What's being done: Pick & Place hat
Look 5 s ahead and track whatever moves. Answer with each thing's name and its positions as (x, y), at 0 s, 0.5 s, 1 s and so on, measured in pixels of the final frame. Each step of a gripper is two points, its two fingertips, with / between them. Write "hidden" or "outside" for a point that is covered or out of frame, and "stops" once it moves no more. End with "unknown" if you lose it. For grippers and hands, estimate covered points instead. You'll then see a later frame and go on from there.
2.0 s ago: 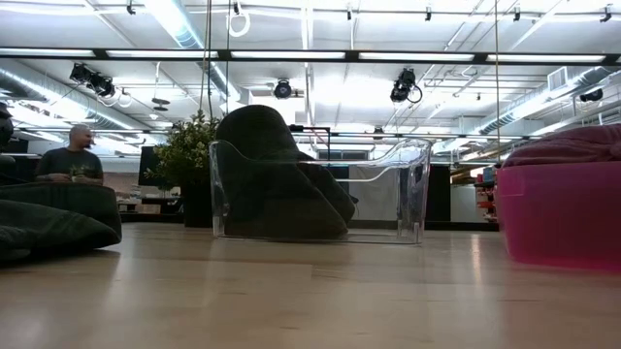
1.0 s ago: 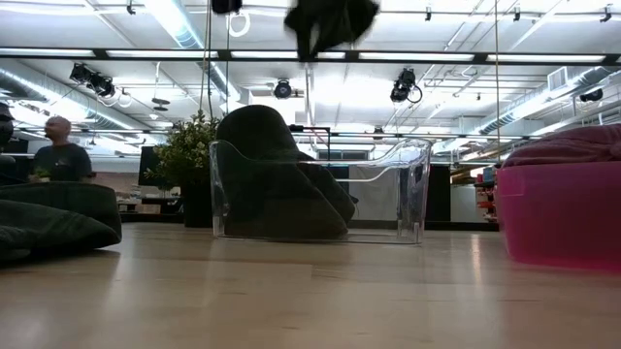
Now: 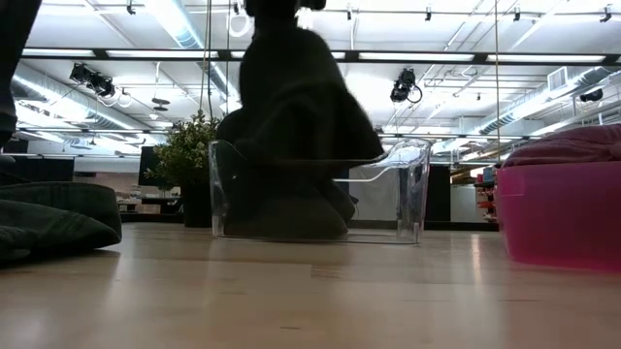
clear plastic bin: (319, 192) (291, 191) stops
dark green cap: (278, 178) (262, 177) (263, 180) (262, 180) stops
dark green cap: (305, 109) (298, 142) (296, 157) (293, 171) stops
robot's left gripper: (292, 57)/(292, 56) (304, 92)/(304, 91) (300, 117)/(301, 116) (304, 130)/(305, 129) (285, 140)/(293, 133) (276, 122)/(291, 105) (273, 91)/(287, 81) (301, 82)/(315, 65) (206, 23)/(207, 15) (91, 45)/(91, 45) (19, 133)/(18, 130)
robot's right gripper: outside (396, 1)/(397, 1) (396, 0)/(396, 1) (396, 1)/(396, 1) (397, 2)/(397, 2) (397, 2)/(397, 3) (397, 3)/(397, 3) (396, 1)/(396, 2) (400, 8)/(400, 9) (397, 6)/(397, 6) (390, 3)/(390, 3)

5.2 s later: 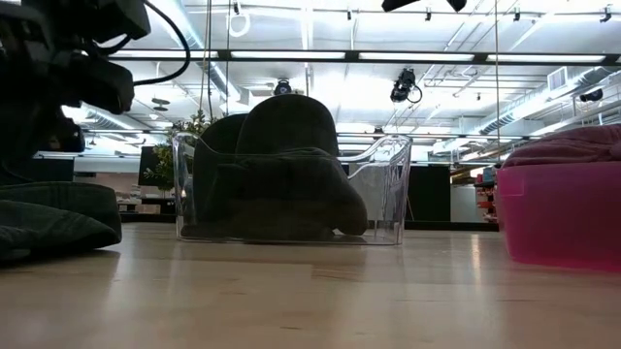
dark green cap: (47, 221) (47, 221) (47, 221) (45, 226) (48, 188) (70, 44) hidden hidden (267, 0) hidden hidden
robot's left gripper: (13, 162)/(6, 152) (24, 193)/outside (31, 218)/(10, 198) (19, 234)/(3, 221) outside outside outside outside outside outside outside
robot's right gripper: (384, 8)/(385, 9) (359, 9)/(359, 9) (355, 5)/(355, 5) (354, 4)/(354, 5) (354, 4)/(355, 5) (357, 8)/(357, 9) (356, 7)/(357, 8) outside outside outside outside

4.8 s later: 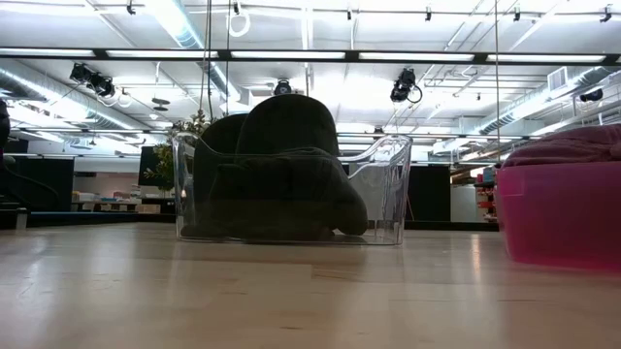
dark green cap: hidden hidden hidden hidden hidden hidden hidden (320, 2) (331, 42) (342, 82) (353, 114)
robot's right gripper: outside outside outside outside outside outside outside outside outside (405, 20)/(405, 20) (417, 50)/(417, 50)

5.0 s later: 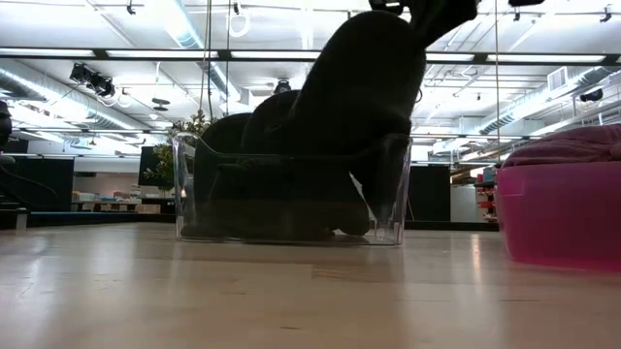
clear plastic bin: (291, 191) (297, 191) (298, 192) (299, 193) (298, 193) (298, 194) (297, 194) (294, 194) (279, 193) (272, 192) (272, 192)
dark green cap: (257, 180) (261, 180) (265, 182) (270, 183) (271, 184) (272, 184) (274, 184) (271, 184) (257, 183) (247, 182) (247, 182)
dark green cap: (292, 172) (295, 173) (295, 174) (296, 176) (295, 177) (295, 178) (294, 179) (291, 179) (276, 178) (266, 178) (265, 176)
dark green cap: (353, 114) (347, 134) (336, 143) (324, 153) (320, 162) (315, 171) (310, 179) (304, 180) (289, 181) (281, 179) (281, 174)
robot's right gripper: (417, 50)/(417, 50) (407, 62)/(407, 62) (399, 85)/(399, 85) (362, 81)/(362, 81) (356, 99)/(356, 99) (351, 126)/(351, 126) (354, 149)/(354, 149) (344, 151)/(344, 151) (312, 148)/(311, 148) (322, 133)/(316, 142) (341, 60)/(337, 77)

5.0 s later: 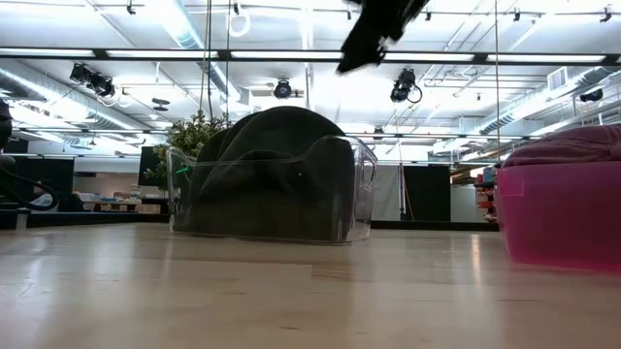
robot's left gripper: outside outside outside outside outside (160, 28)/(160, 28) (162, 61)/(162, 60) (160, 85)/(160, 85) (160, 82)/(159, 80) stops
robot's right gripper: (341, 60)/(337, 77) outside outside outside outside outside outside outside outside outside outside

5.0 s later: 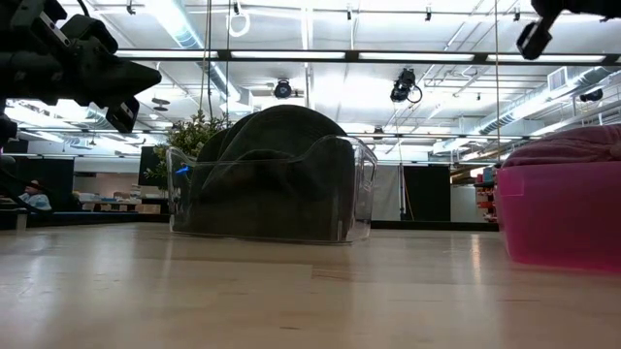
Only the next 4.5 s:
robot's right gripper: outside outside (508, 13)/(508, 13) (495, 62)/(495, 63) (496, 88)/(496, 88) stops

